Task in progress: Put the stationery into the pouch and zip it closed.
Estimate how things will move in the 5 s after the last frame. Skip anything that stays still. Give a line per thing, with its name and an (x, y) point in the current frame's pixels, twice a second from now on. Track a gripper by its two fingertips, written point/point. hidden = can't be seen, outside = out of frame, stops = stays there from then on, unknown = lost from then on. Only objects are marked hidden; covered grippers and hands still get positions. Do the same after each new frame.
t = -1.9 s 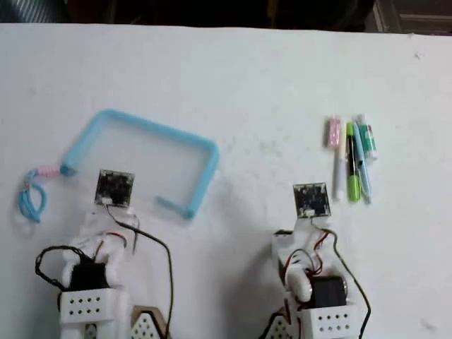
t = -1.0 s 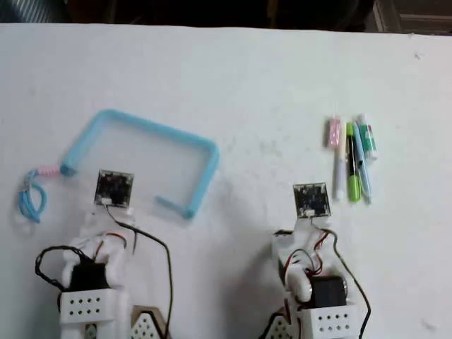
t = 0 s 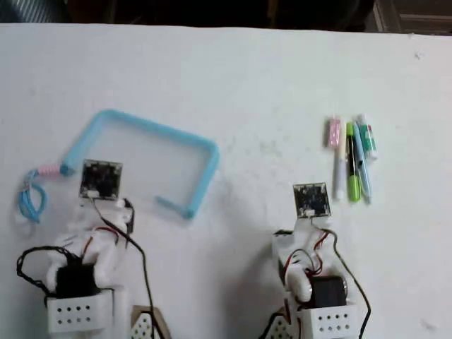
clear pouch with blue trim: (143, 162) (143, 162) (143, 162) (143, 162) (132, 163) (121, 164) (111, 168) (103, 178) (97, 186) stops
left gripper: (111, 199)/(128, 201) (104, 188)/(131, 183) (97, 178)/(135, 166) (90, 167)/(138, 149) (80, 158)/(119, 145) (70, 150)/(100, 141) (59, 153)/(82, 148) (49, 173)/(63, 169) (41, 185)/(49, 182) (40, 165)/(50, 160) (40, 145)/(51, 137)
right gripper: (293, 230)/(284, 231) (293, 230)/(284, 231) (293, 230)/(284, 231) (293, 230)/(284, 231) (293, 230)/(284, 231) (293, 230)/(284, 231) (290, 231)/(281, 232) (281, 232)/(272, 234) (275, 228)/(266, 231) (276, 205)/(267, 207) (277, 182)/(269, 184)

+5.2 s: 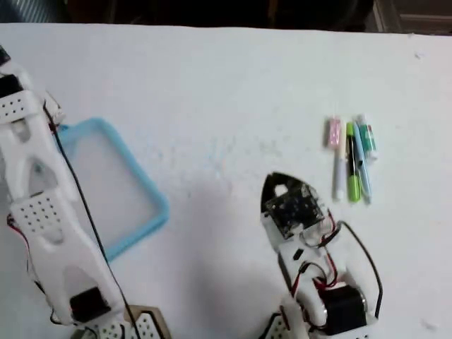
clear pouch with blue trim: (97, 186) (102, 188) (110, 194) (111, 194) (113, 194) (113, 197) (113, 201) (114, 205) (117, 208) (117, 209) (111, 218)
left gripper: (40, 137)/(51, 129) (69, 134)/(84, 126) (119, 131)/(134, 127) (113, 131)/(130, 127) (107, 132)/(125, 127) (107, 128)/(127, 123) (109, 123)/(130, 119) (111, 118)/(134, 114) (31, 166)/(49, 158) (10, 187)/(20, 182) (10, 189)/(17, 186)
right gripper: (277, 173)/(269, 175) (273, 107)/(265, 109) (291, 102)/(281, 102) (305, 95)/(295, 95) (319, 88)/(308, 88) (319, 87)/(307, 87) (314, 87)/(303, 88) (310, 88)/(299, 89) (182, 127)/(172, 131) (153, 144)/(141, 149) (157, 152)/(147, 157)

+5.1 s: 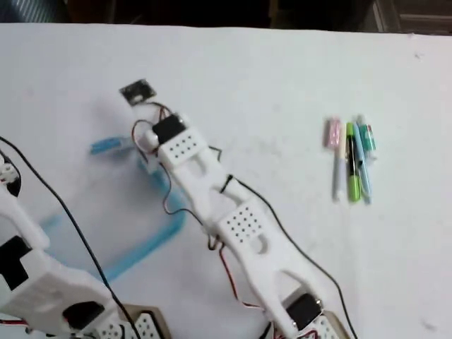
clear pouch with blue trim: (110, 220) (106, 220) (103, 220) (103, 220) (105, 218) (114, 210) stops
left gripper: (10, 189)/(17, 186) (10, 188)/(17, 185) (11, 187)/(18, 183) (14, 183)/(23, 178) (14, 183)/(24, 178) (16, 184)/(25, 180) (16, 185)/(26, 181) (21, 191)/(29, 187) (24, 196)/(32, 192) stops
right gripper: (158, 154)/(149, 159) (192, 157)/(180, 160) (204, 158)/(191, 161) (155, 151)/(141, 154) (189, 138)/(181, 142) (227, 141)/(219, 143) (228, 146)/(220, 148) (222, 157)/(212, 154) (217, 166)/(206, 160) (216, 168)/(208, 163) (216, 170)/(209, 165)

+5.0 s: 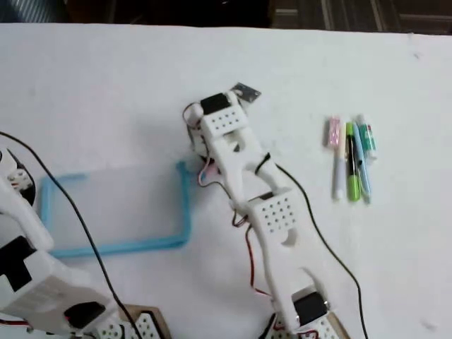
clear pouch with blue trim: (114, 210) (124, 175) (134, 140) (131, 161) (127, 152) (138, 141) (163, 127) (197, 114) (223, 114) (227, 114) (232, 113)
left gripper: (23, 196)/(31, 193) (13, 163)/(22, 159) (4, 131)/(13, 125) outside (3, 186)/(11, 180) (7, 170)/(16, 163) (32, 139)/(52, 129) (109, 103)/(144, 84) (171, 92)/(207, 70) (191, 96)/(227, 75) (211, 99)/(247, 80)
right gripper: (216, 170)/(209, 165) (187, 119)/(179, 116) (158, 67)/(149, 66) (105, 107)/(96, 110) (87, 107)/(78, 111) (103, 95)/(95, 96) (142, 65)/(134, 61) (208, 46)/(199, 42) (259, 53)/(250, 49) (268, 55)/(260, 51) (278, 57)/(269, 54)

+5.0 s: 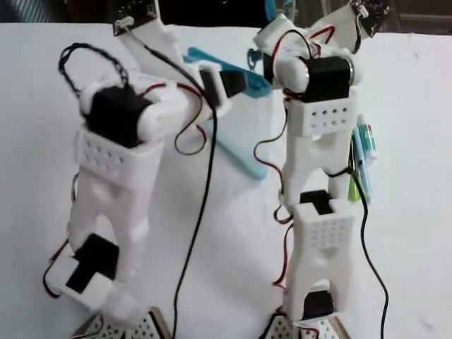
clear pouch with blue trim: (232, 113) (233, 112) (237, 111) (240, 112) (243, 113) (245, 113) (247, 114) (233, 112) (170, 105) (162, 119) (154, 127)
left gripper: (211, 99)/(247, 80) (224, 96)/(256, 79) (236, 98)/(267, 83) (246, 103)/(270, 93) (254, 109)/(268, 108) (246, 112)/(256, 115) (228, 115)/(236, 118) (203, 112)/(209, 116) (161, 94)/(167, 98) (155, 105)/(161, 109) (133, 118)/(140, 121)
right gripper: (278, 57)/(269, 54) (278, 57)/(269, 54) (279, 57)/(270, 54) (278, 57)/(270, 53) (276, 57)/(267, 53) (286, 54)/(278, 50) (305, 51)/(298, 47) (325, 49)/(318, 45) (341, 53)/(334, 49) (329, 55)/(321, 52) (313, 58)/(305, 54)

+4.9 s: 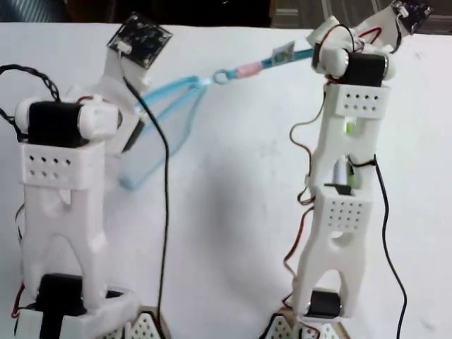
clear pouch with blue trim: (157, 129) (143, 123) (131, 120) (125, 115) (125, 116) (126, 116) (119, 115) (135, 115) (170, 142) (184, 161) (182, 161)
left gripper: (136, 119)/(143, 124) (119, 111)/(127, 113) (102, 107)/(109, 107) (96, 101)/(104, 102) (95, 101)/(103, 102) (95, 101)/(103, 102) (91, 104)/(99, 105) (117, 121)/(124, 124) (136, 151)/(143, 156) (155, 174)/(162, 179) (158, 163)/(165, 167)
right gripper: (322, 55)/(314, 52) (284, 66)/(276, 63) (270, 68)/(261, 64) (249, 78)/(237, 76) (231, 87)/(210, 90) (233, 112)/(195, 124) (328, 132)/(232, 133) (385, 128)/(332, 109) (380, 138)/(352, 128) (361, 138)/(335, 129) (359, 137)/(335, 133)

